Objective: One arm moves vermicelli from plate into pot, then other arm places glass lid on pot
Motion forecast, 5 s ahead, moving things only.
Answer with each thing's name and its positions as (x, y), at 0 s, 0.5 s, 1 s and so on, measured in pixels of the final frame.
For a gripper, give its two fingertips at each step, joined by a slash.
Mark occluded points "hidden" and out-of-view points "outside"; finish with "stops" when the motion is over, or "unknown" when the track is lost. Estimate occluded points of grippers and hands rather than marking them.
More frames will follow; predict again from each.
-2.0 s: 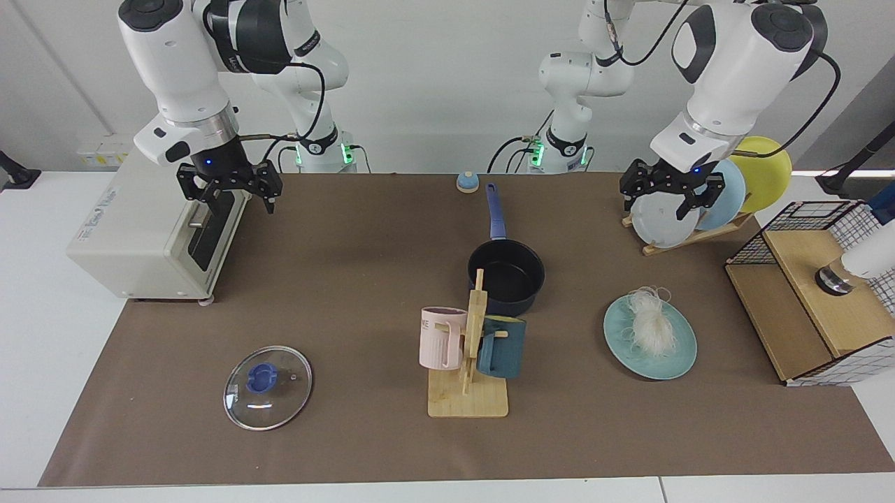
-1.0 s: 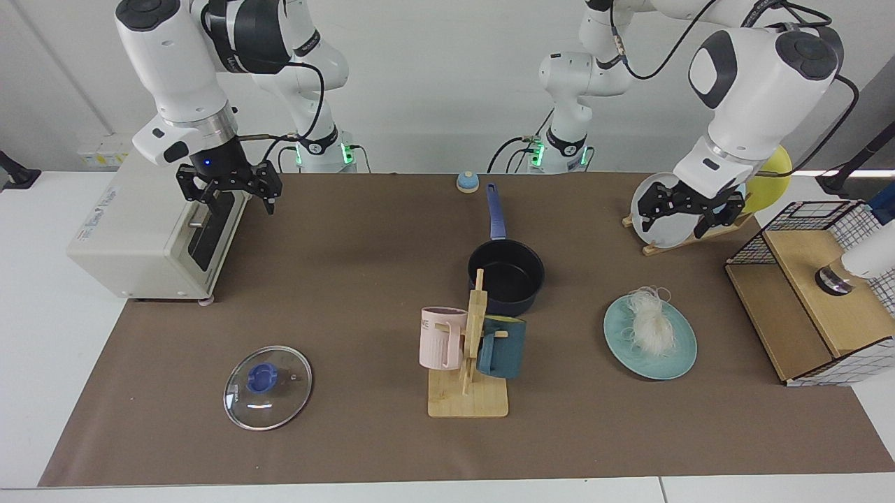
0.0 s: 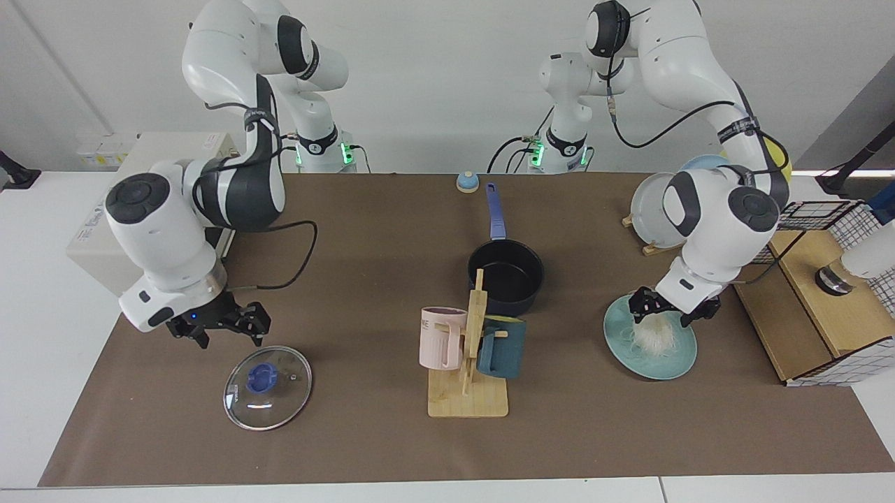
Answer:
white vermicelli bundle: (650, 321) (650, 325) (650, 328) (663, 320) (652, 281) (628, 278) (602, 279) (514, 288) (510, 285) (504, 281) (503, 279)
glass lid with blue knob: (267, 387) (267, 387) (267, 387) (267, 387) (267, 387) (267, 387) (267, 387) (270, 387) (261, 351) (268, 276) (326, 249)
robot's left gripper: (638, 320)/(681, 323) (623, 327)/(661, 330) (634, 330)/(655, 331) (646, 317)/(665, 319) (637, 273)/(657, 274) (576, 268)/(595, 268) (509, 273)/(527, 271) (502, 286)/(518, 284) (497, 283)/(514, 281) (500, 267)/(539, 262) (607, 270)/(650, 271)
robot's right gripper: (210, 345)/(259, 343) (224, 379)/(272, 376) (232, 380)/(278, 378) (237, 381)/(282, 378) (238, 386)/(281, 383) (238, 387)/(280, 384) (248, 387)/(280, 385) (253, 387)/(282, 385) (235, 352)/(266, 350) (232, 261)/(262, 260) (341, 233)/(369, 234)

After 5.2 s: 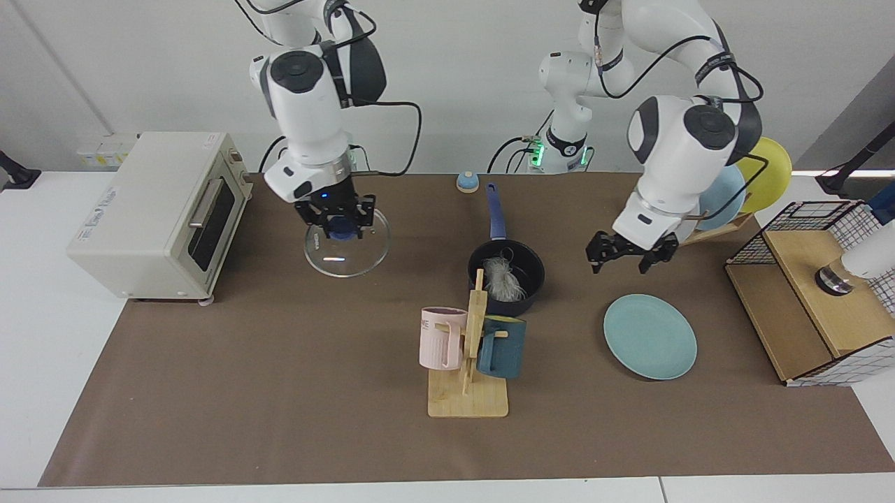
glass lid with blue knob: (347, 240) (459, 242) (502, 256) (508, 264) (511, 273) (512, 275) (510, 274) stops
robot's left gripper: (636, 267)/(679, 268) (648, 217)/(694, 221) stops
robot's right gripper: (378, 223)/(406, 224) (468, 241)/(495, 244) (505, 258)/(531, 258) (501, 265)/(527, 264) (504, 274)/(529, 272) (502, 273)/(528, 270) (498, 266)/(523, 264) (497, 267)/(522, 264) (498, 267)/(523, 265) (496, 267)/(525, 264) (481, 251)/(522, 249)

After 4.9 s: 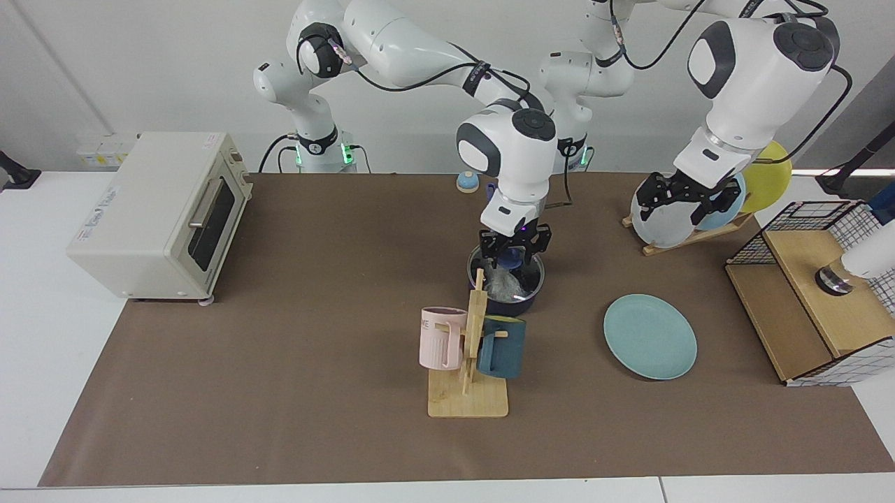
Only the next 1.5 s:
robot's right gripper: (491, 260)/(531, 256) (402, 231)/(450, 234) (228, 238)/(278, 243) (235, 234)/(281, 237)

